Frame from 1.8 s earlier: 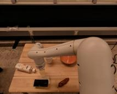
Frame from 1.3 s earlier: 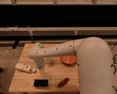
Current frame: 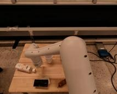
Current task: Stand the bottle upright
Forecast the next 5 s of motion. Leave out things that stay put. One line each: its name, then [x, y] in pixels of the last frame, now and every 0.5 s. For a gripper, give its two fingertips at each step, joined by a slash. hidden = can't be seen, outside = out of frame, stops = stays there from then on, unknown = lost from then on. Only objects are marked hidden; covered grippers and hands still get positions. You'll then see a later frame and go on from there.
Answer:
white plastic bottle: [25, 68] [25, 68] [25, 68] [25, 68] [25, 68] [25, 68] [25, 68] [25, 68] [25, 68] [26, 65] [28, 62]
robot's right gripper: [42, 66]/[41, 76] [40, 63]/[38, 73] [39, 65]/[36, 75] [38, 67]/[34, 77] [39, 67]/[35, 77] [38, 67]/[34, 76] [37, 66]/[33, 76] [35, 67]/[33, 75] [35, 70]/[34, 72] [35, 65]/[35, 65] [37, 59]/[37, 60]

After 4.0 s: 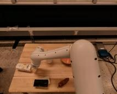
white plastic bottle: [25, 68] [26, 65] [28, 62] [31, 59] [33, 55] [33, 56] [35, 60] [44, 64] [50, 65] [51, 67] [50, 68]
robot's right gripper: [35, 70]/[34, 72] [35, 65]/[35, 65] [37, 59]/[37, 60] [38, 56]/[38, 57] [42, 51]/[42, 52] [42, 52]/[42, 52] [43, 55]/[43, 56] [50, 57]/[50, 58] [54, 59]/[55, 59] [53, 59]/[54, 60] [52, 63]/[52, 63]

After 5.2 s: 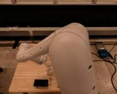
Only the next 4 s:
white plastic bottle: [50, 69] [49, 69] hidden hidden hidden hidden hidden hidden [47, 67]
robot's right gripper: [52, 62]/[52, 64] [50, 59]/[54, 68] [46, 55]/[51, 66] [44, 54]/[49, 65] [44, 54]/[49, 65] [44, 54]/[50, 65] [44, 54]/[50, 64] [47, 52]/[52, 62] [54, 51]/[58, 62]

